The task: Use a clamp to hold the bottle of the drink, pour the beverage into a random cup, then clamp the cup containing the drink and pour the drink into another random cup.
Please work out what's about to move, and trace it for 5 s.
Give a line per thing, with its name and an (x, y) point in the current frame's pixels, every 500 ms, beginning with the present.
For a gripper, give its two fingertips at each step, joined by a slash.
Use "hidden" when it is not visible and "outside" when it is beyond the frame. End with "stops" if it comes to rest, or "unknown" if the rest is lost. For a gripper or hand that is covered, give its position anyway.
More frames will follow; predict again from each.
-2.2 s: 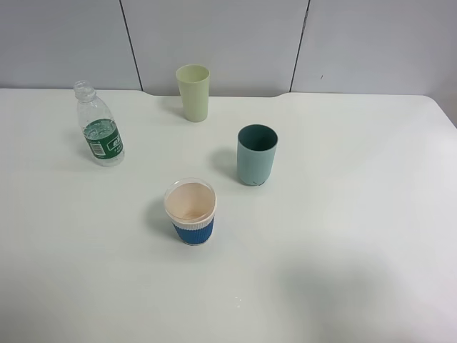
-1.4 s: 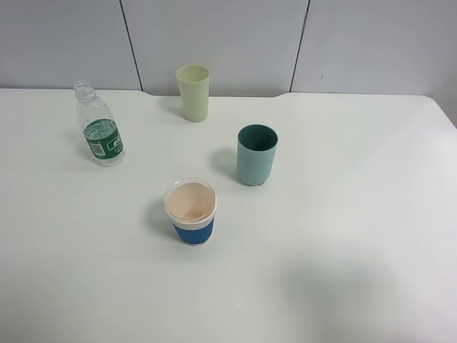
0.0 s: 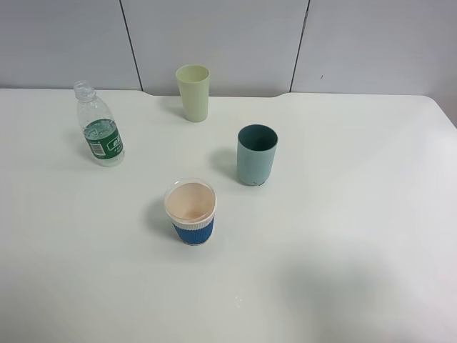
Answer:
right gripper: outside outside outside outside outside outside outside (437, 119)/(440, 107) (374, 130)/(375, 121) (320, 157)/(319, 150) (298, 173)/(297, 167)

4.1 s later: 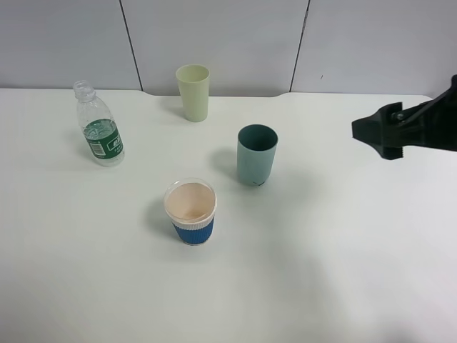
right gripper: (353, 134)/(353, 125) (309, 165)/(309, 158) (297, 174)/(296, 169) (286, 171)/(300, 156) (282, 171)/(328, 131) (278, 175)/(324, 137) (269, 183)/(312, 147) (260, 181)/(301, 147) (251, 178)/(291, 144) (241, 174)/(279, 141) (232, 172)/(271, 140)

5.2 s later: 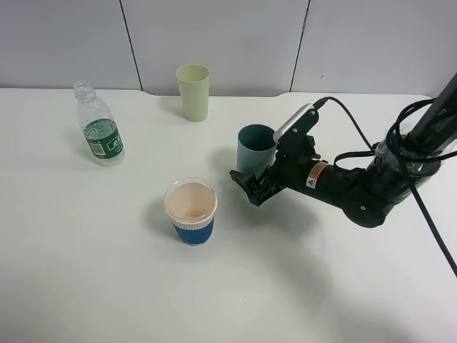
teal cup: (257, 155) (256, 153) (255, 152) (250, 135) (243, 112) (236, 94) (230, 95) (219, 97) (195, 101) (184, 103) (181, 109)
right gripper: (230, 172)/(268, 140) (232, 169)/(267, 140) (234, 166)/(265, 141) (230, 151)/(260, 123) (225, 132)/(254, 100) (219, 118)/(248, 81) (214, 119)/(241, 77) (205, 122)/(230, 75) (184, 129)/(206, 77) (176, 131)/(192, 78) (177, 137)/(182, 83)

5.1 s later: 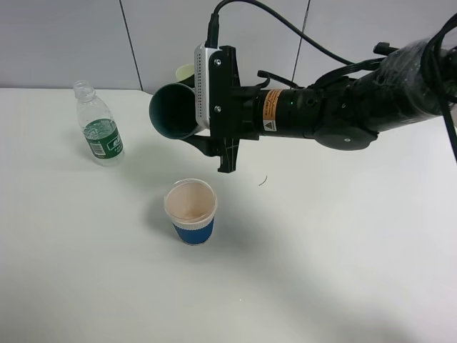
teal cup: (180, 110) (178, 113) (176, 115) (175, 116) (175, 117) (174, 118) (173, 119) (173, 120) (173, 122) stops
right gripper: (177, 137)/(180, 83) (178, 137)/(172, 84) (179, 136)/(166, 85) (181, 135)/(164, 86) (183, 134)/(162, 87) (184, 133)/(160, 87) (185, 133)/(159, 88) (187, 132)/(158, 90) (188, 131)/(156, 92) (191, 130)/(155, 95) (194, 127)/(154, 99)

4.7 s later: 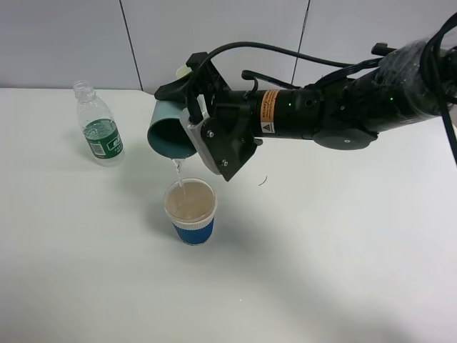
teal cup: (174, 124) (175, 126) (177, 128) (184, 117) (199, 90) (214, 63) (229, 59) (242, 89) (256, 119) (265, 139) (267, 142)
right gripper: (192, 129)/(154, 96) (195, 126)/(154, 102) (198, 122)/(153, 109) (199, 113)/(164, 103) (197, 95)/(190, 81) (196, 78)/(216, 59) (201, 79)/(238, 58) (216, 105)/(252, 86) (230, 132)/(266, 114) (241, 150)/(276, 132) (242, 152)/(277, 133)

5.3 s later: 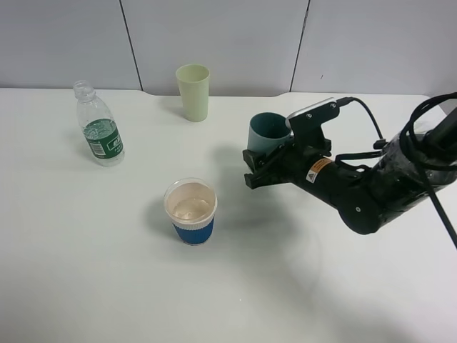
teal cup: (268, 143) (262, 147) (258, 153) (254, 158) stops
right gripper: (243, 153)/(278, 134) (238, 157)/(273, 138) (234, 162)/(269, 143) (231, 168)/(265, 147) (233, 167)/(267, 146) (234, 166)/(268, 145) (232, 167)/(270, 143) (229, 159)/(270, 134) (234, 121)/(279, 98) (286, 73)/(330, 56) (364, 31)/(401, 22)

